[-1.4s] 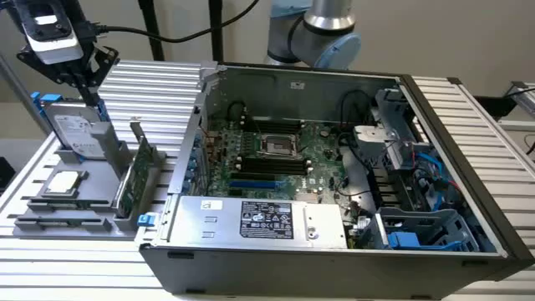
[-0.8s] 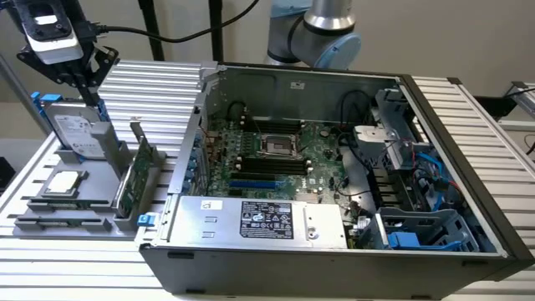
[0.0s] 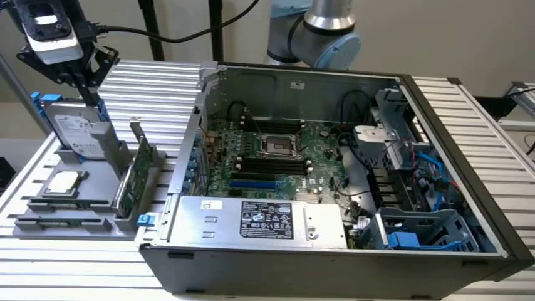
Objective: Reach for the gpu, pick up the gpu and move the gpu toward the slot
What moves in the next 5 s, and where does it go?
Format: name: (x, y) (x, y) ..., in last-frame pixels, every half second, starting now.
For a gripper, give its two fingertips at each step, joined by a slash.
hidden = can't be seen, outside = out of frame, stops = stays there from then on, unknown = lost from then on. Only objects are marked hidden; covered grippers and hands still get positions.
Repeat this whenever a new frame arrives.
black two-finger gripper: (90, 105)/(95, 105) (92, 112)/(97, 112) (94, 119)/(99, 119) (96, 127)/(101, 126) (102, 131)/(107, 130) (108, 134)/(113, 134) (108, 134)/(113, 134) (108, 134)/(113, 134) (105, 134)/(116, 134) (101, 134)/(121, 134) (101, 136)/(122, 136)

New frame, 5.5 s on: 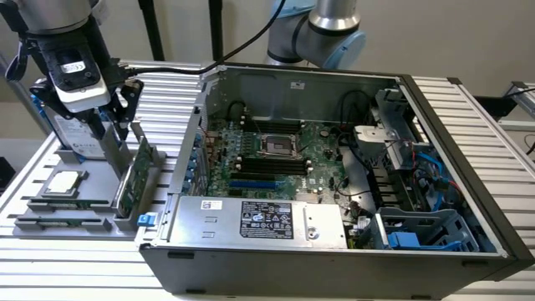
black two-finger gripper: (101, 140)/(123, 140) (104, 147)/(125, 147) (107, 154)/(127, 154) (110, 160)/(130, 160) (112, 164)/(132, 164) (115, 169)/(135, 169) (119, 175)/(138, 175) (122, 179)/(141, 179) stops

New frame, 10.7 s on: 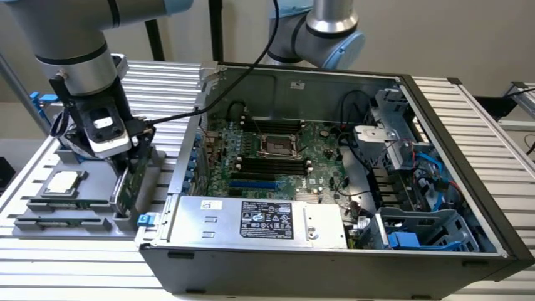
green graphics card: (132, 178) (130, 173) (127, 168) (125, 161) (126, 154) (131, 146) (140, 138) (151, 130) (162, 122) (175, 117) (193, 116)
black two-finger gripper: (123, 172)/(135, 172) (121, 166)/(133, 166) (119, 159)/(130, 159) (117, 151)/(129, 152) (117, 143)/(129, 144) (123, 134)/(135, 135) (132, 124)/(145, 125) (144, 114)/(157, 115) (155, 103)/(168, 104) (168, 98)/(182, 99) (187, 96)/(201, 97)

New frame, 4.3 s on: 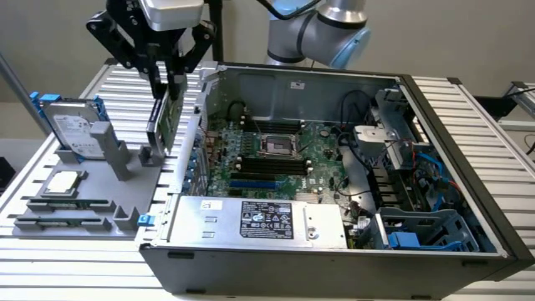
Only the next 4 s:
green graphics card: (167, 118) (186, 117) (202, 117) (219, 118) (238, 120) (256, 122) (267, 123) (277, 124) (283, 125)
black two-finger gripper: (160, 99)/(174, 100) (180, 97)/(193, 98) (198, 97)/(211, 98) (216, 99)/(229, 100) (234, 103)/(247, 103) (252, 106)/(264, 107) (263, 107)/(276, 108) (273, 107)/(286, 108) (278, 107)/(292, 108)

